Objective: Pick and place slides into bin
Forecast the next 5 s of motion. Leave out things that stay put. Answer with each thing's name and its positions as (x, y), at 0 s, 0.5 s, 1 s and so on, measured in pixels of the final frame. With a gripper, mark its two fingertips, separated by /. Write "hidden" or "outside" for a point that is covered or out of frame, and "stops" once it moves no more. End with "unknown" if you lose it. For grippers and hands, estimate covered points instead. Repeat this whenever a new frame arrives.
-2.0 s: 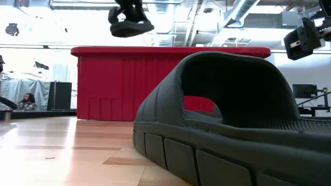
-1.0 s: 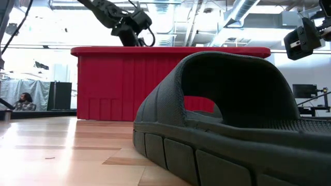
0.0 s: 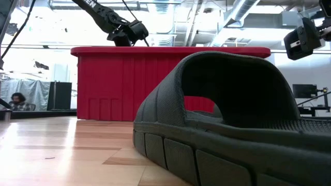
robot's left gripper: (137, 81)/(138, 81) (137, 81)/(138, 80) (138, 80)/(139, 80) (137, 80)/(140, 80) (135, 80)/(139, 80) (135, 80)/(139, 80) (136, 81)/(140, 80) (139, 83)/(143, 82) (144, 82)/(148, 81) (152, 81)/(154, 81) (150, 82)/(150, 82)

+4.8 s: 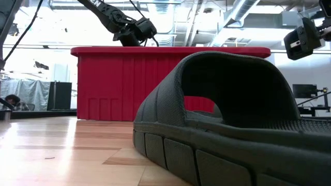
robot's left gripper: (151, 82)/(151, 82) (144, 85)/(144, 85) (136, 87)/(136, 87) (130, 92)/(130, 92) (133, 84)/(133, 84) (146, 86)/(146, 86) (135, 94)/(135, 94) (146, 88)/(146, 88) (142, 80)/(142, 80) (140, 97)/(140, 97) (139, 100)/(139, 100)

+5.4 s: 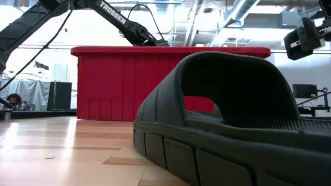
robot's left gripper: (155, 99)/(155, 99) (145, 79)/(145, 79) (131, 84)/(131, 84) (127, 87)/(127, 87) (144, 98)/(144, 98) (177, 84)/(177, 84) (181, 83)/(181, 83) (170, 90)/(170, 90) (173, 23)/(173, 23) outside outside
robot's right gripper: outside/(307, 21) outside/(307, 21) outside/(307, 21) outside/(307, 21) outside/(307, 21) outside/(307, 21) outside/(307, 21) outside/(307, 21) outside/(307, 21) outside/(286, 10) outside

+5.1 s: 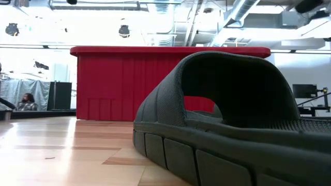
robot's right gripper: outside outside outside/(295, 11) outside/(305, 13) outside outside outside (199, 5)/(199, 5) (195, 58)/(195, 58) (187, 76)/(187, 76) (181, 90)/(181, 90)

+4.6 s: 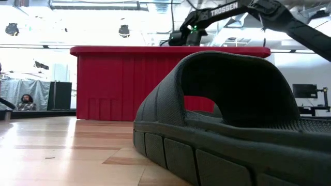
robot's right gripper: (185, 82)/(185, 82) (184, 91)/(184, 91) (182, 93)/(182, 93) (184, 107)/(184, 107) (168, 100)/(168, 100) (160, 98)/(160, 98) (174, 96)/(174, 96) (175, 98)/(175, 98) (160, 93)/(160, 93) (174, 98)/(174, 98) (157, 91)/(157, 91)

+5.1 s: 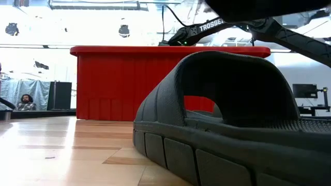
black slide sandal: (242, 126) (239, 126) (234, 128) stops
robot's right gripper: (164, 94)/(164, 94) (168, 104)/(168, 104) (154, 94)/(154, 94) (163, 95)/(163, 95) (163, 94)/(163, 94) (153, 59)/(153, 59) outside outside outside (251, 3)/(251, 3) outside

